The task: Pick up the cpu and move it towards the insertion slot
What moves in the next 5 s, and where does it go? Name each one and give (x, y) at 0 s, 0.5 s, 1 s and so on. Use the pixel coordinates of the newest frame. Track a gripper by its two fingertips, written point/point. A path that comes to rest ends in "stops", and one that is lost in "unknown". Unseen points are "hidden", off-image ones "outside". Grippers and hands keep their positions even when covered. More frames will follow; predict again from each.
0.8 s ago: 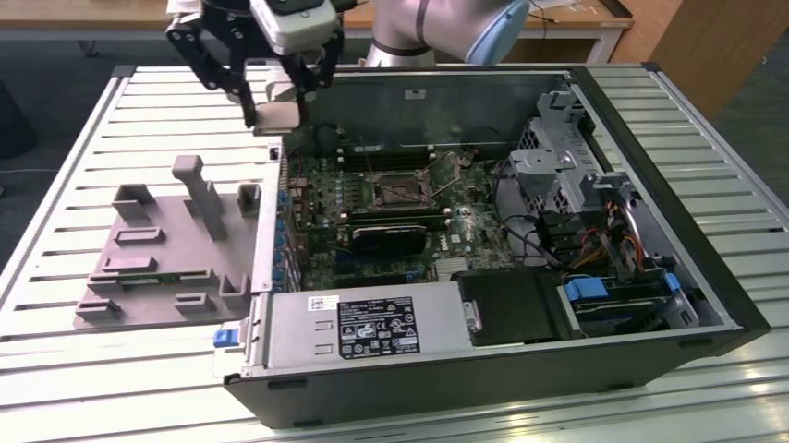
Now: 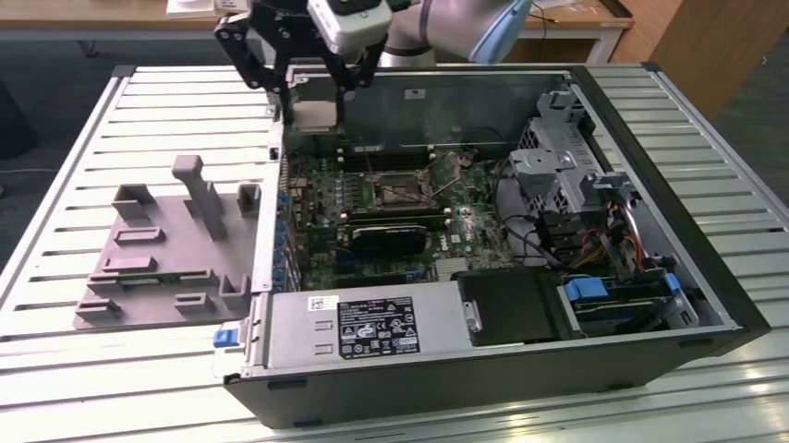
silver square CPU: (314, 116) (337, 115) (362, 114) (387, 113) (402, 113) (413, 113) (418, 112) (418, 107) (417, 103) (414, 100) (413, 96)
gripper: (340, 118)/(296, 118) (362, 117)/(319, 118) (384, 117)/(341, 117) (406, 116)/(363, 117) (424, 115)/(382, 116) (435, 115)/(394, 115) (439, 114)/(398, 115) (438, 110)/(398, 110) (436, 105)/(397, 106) (434, 102)/(395, 103) (432, 99)/(394, 100)

